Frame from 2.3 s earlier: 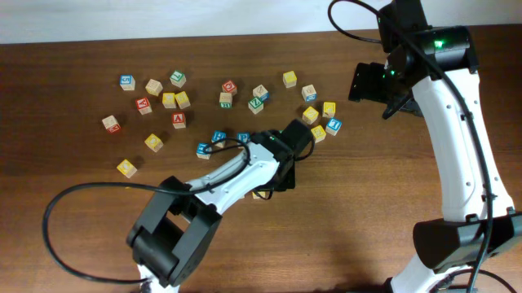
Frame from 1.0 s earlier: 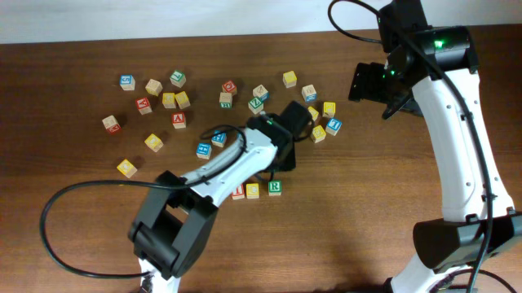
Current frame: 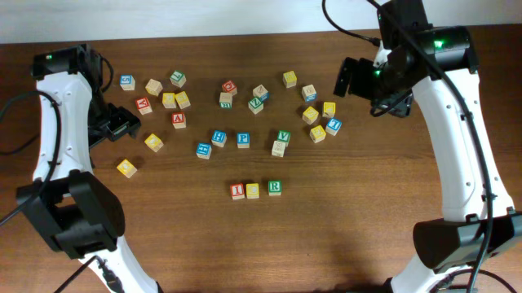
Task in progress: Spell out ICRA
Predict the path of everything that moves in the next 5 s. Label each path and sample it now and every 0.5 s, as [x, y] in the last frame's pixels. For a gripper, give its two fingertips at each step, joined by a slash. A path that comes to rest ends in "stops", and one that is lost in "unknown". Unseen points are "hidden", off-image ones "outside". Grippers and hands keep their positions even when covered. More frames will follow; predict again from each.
red letter A block: [179, 120] [179, 120] [179, 120] [179, 120] [179, 120] [179, 120] [179, 120] [179, 120] [179, 120] [180, 120] [214, 127]
robot's left gripper: [96, 165]/[132, 140] [79, 171]/[116, 146] [149, 135]/[186, 118] [183, 107]/[221, 99] [177, 114]/[213, 107] [161, 110]/[192, 104] [167, 119]/[187, 116] [170, 120]/[187, 117] [174, 120]/[186, 119] [175, 120]/[184, 119] [186, 109]/[193, 107]
robot's right gripper: [336, 91]/[378, 106] [227, 107]/[266, 108] [347, 99]/[387, 113] [367, 97]/[406, 115] stops

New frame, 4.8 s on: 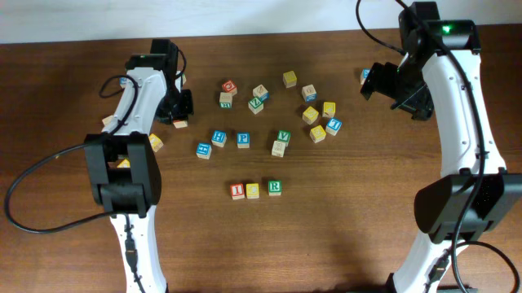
green letter R block: [275, 188] [275, 188] [275, 188] [275, 188] [273, 188] [270, 189] [266, 189] stops
red letter A block: [180, 120] [264, 139] hidden hidden hidden hidden hidden [283, 187] stops
robot's left gripper: [177, 119]/[184, 119] [260, 132]/[267, 132] [300, 182]/[307, 182] [285, 184]/[293, 183] [281, 184]/[289, 184] [277, 183]/[287, 183] [279, 185]/[288, 185] [275, 184]/[291, 183] [264, 134]/[284, 133] [135, 119]/[176, 105] [162, 164]/[196, 155]

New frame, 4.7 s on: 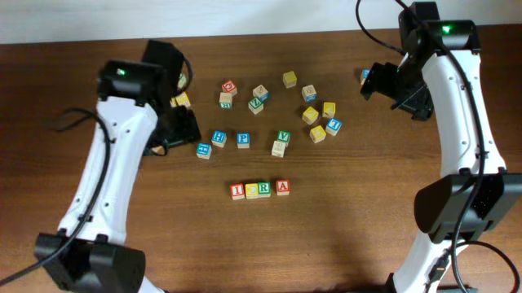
robot's left gripper: [152, 149]/[189, 138] [151, 167]/[185, 156] [158, 176]/[190, 168] [189, 196]/[204, 192] [199, 198]/[216, 193] [200, 198]/[217, 192] [201, 192]/[214, 188] [203, 183]/[203, 183] [214, 191]/[214, 191] stops
robot's right gripper: [367, 97]/[406, 115] [367, 97]/[406, 115] [367, 97]/[406, 115] [365, 104]/[405, 121] [336, 128]/[386, 138] [318, 165]/[369, 171] [321, 163]/[366, 163] [325, 161]/[326, 161] [314, 169]/[314, 169] [317, 177]/[317, 177] [318, 181]/[318, 181]

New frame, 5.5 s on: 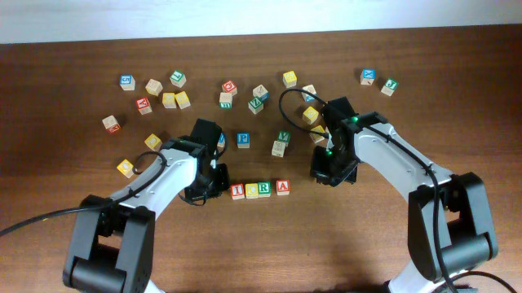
robot's left gripper: [218, 193]/[218, 193] [220, 196]/[220, 196] [221, 194]/[221, 194] [225, 191]/[225, 191] [231, 191]/[231, 191] [231, 192]/[231, 192] [231, 191]/[231, 191] [232, 189]/[232, 189] [231, 191]/[231, 191] [214, 193]/[214, 193] [149, 183]/[192, 170]
robot's right gripper: [318, 181]/[318, 181] [319, 182]/[319, 182] [303, 180]/[303, 180] [292, 187]/[292, 187] [290, 186]/[290, 186] [283, 188]/[284, 188] [284, 188]/[284, 188] [284, 189]/[284, 189] [285, 188]/[285, 188] [308, 192]/[308, 192] [345, 187]/[387, 195]

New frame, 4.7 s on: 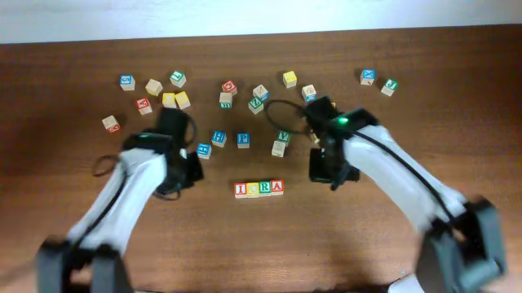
robot's left gripper: [191, 185]/[191, 185] [144, 194]/[188, 180] [144, 201]/[188, 187] stops
robot's right gripper: [327, 181]/[327, 181] [349, 191]/[395, 203] [342, 211]/[387, 219] [368, 216]/[413, 225] [368, 216]/[413, 225] [384, 195]/[425, 210] [367, 182]/[406, 182] [363, 175]/[403, 169] [359, 174]/[401, 166] [356, 180]/[397, 172] [361, 178]/[402, 173]

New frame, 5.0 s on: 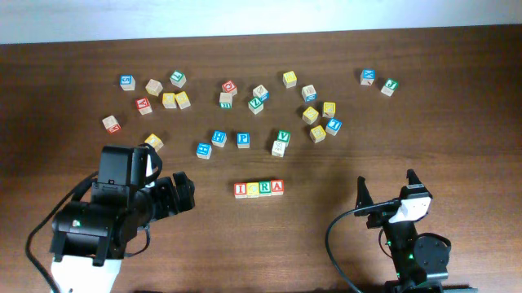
robot's left gripper: [144, 201]/[188, 187] [144, 201]/[188, 187] [144, 201]/[188, 187] [144, 201]/[188, 187] [144, 201]/[188, 187] [131, 207]/[176, 191] [114, 226]/[164, 218] [135, 197]/[183, 203] [141, 186]/[189, 197] [141, 180]/[188, 189] [139, 182]/[183, 185]

